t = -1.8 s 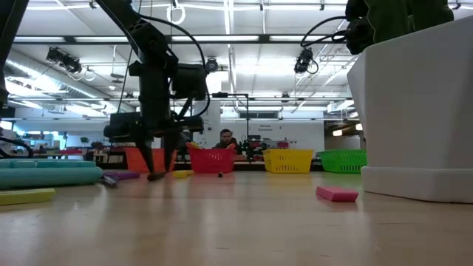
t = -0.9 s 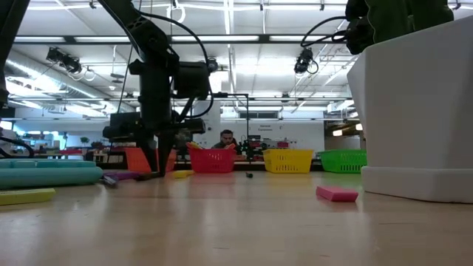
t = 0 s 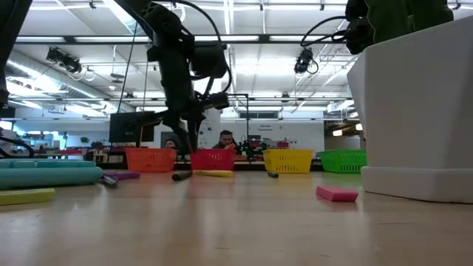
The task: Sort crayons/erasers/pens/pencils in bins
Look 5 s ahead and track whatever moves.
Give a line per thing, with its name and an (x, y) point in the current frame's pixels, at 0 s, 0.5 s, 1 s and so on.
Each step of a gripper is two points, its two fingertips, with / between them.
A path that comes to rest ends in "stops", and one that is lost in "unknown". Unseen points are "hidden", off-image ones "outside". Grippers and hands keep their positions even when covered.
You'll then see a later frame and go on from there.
black marker: (182, 176) (182, 176) (182, 176) (185, 175) (220, 150) (258, 86) (262, 74) (267, 62) (271, 42) (245, 21) (228, 29)
dark crayon: (273, 174) (282, 175) (287, 175) stops
robot's left gripper: (191, 153)/(195, 152) (171, 170)/(194, 167) (167, 181)/(184, 180) (177, 178)/(182, 178) (216, 151)/(220, 150) (262, 92)/(263, 92) (268, 70)/(269, 70) (270, 68)/(272, 66) (275, 46)/(277, 45) (249, 26)/(250, 25) (231, 35)/(233, 32)
robot's right gripper: (368, 83)/(371, 88) (365, 83)/(368, 88) (366, 83)/(369, 87) (367, 83)/(370, 87) (367, 83)/(370, 87) (351, 61)/(354, 69) (381, 75)/(384, 80) (442, 142)/(446, 143) (435, 148)/(442, 148) (437, 163)/(443, 161) (437, 176)/(443, 174)

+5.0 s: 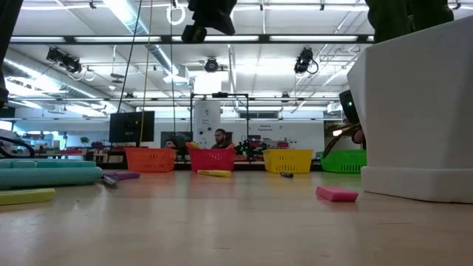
thin black pen: hidden hidden hidden hidden (346, 128) (347, 142) (342, 146) (342, 146) hidden hidden hidden
robot's right gripper: (437, 176)/(443, 174) (437, 178)/(441, 176) (427, 171)/(429, 171) (380, 136)/(382, 137) (333, 123)/(334, 124) (338, 142)/(340, 142) (340, 147)/(342, 147) (339, 147)/(341, 147) (343, 157)/(345, 156) (341, 157)/(343, 157) (339, 154)/(344, 153)

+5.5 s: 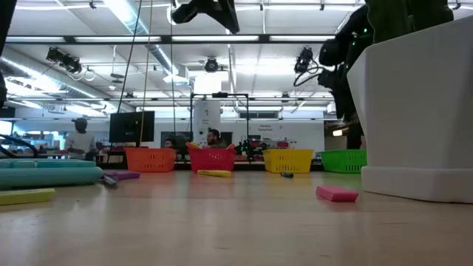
black marker: (232, 26) (227, 34) (206, 21) (208, 13) hidden hidden hidden hidden hidden hidden hidden
dark crayon: (287, 175) (287, 175) (287, 175) (287, 175) (287, 175) (287, 175) (287, 175) (287, 175) (287, 175) (286, 171) (285, 160)
robot's left gripper: (235, 34)/(238, 32) (229, 43)/(232, 42) (209, 28)/(212, 26) (215, 21)/(219, 18) outside outside stops
robot's right gripper: (339, 119)/(346, 120) (330, 103)/(338, 106) (304, 87)/(313, 92) (274, 86)/(282, 93) (266, 109)/(279, 116) (267, 136)/(284, 139) (274, 148)/(289, 149) (278, 162)/(293, 162) (280, 171)/(294, 171) (286, 177)/(293, 177) (288, 179)/(291, 178)

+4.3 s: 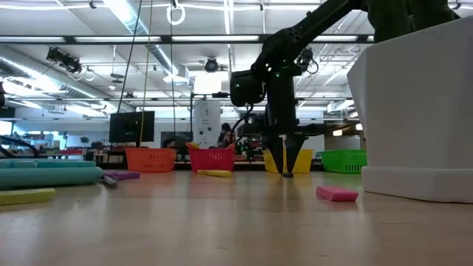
dark crayon: (287, 175) (285, 165) (284, 154) (280, 137) (283, 133) hidden hidden hidden hidden hidden hidden
robot's right gripper: (282, 172)/(290, 171) (287, 178)/(293, 178) (284, 164)/(287, 164) (278, 129)/(281, 129) (282, 133)/(284, 133) (284, 152)/(286, 152) (281, 162)/(284, 162) (281, 157)/(285, 157) (301, 112)/(305, 113) (343, 72)/(353, 75) (381, 48)/(395, 52)

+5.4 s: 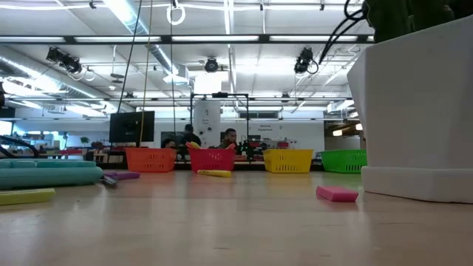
robot's right gripper: (435, 49)/(453, 49) outside outside outside outside outside outside outside outside outside outside

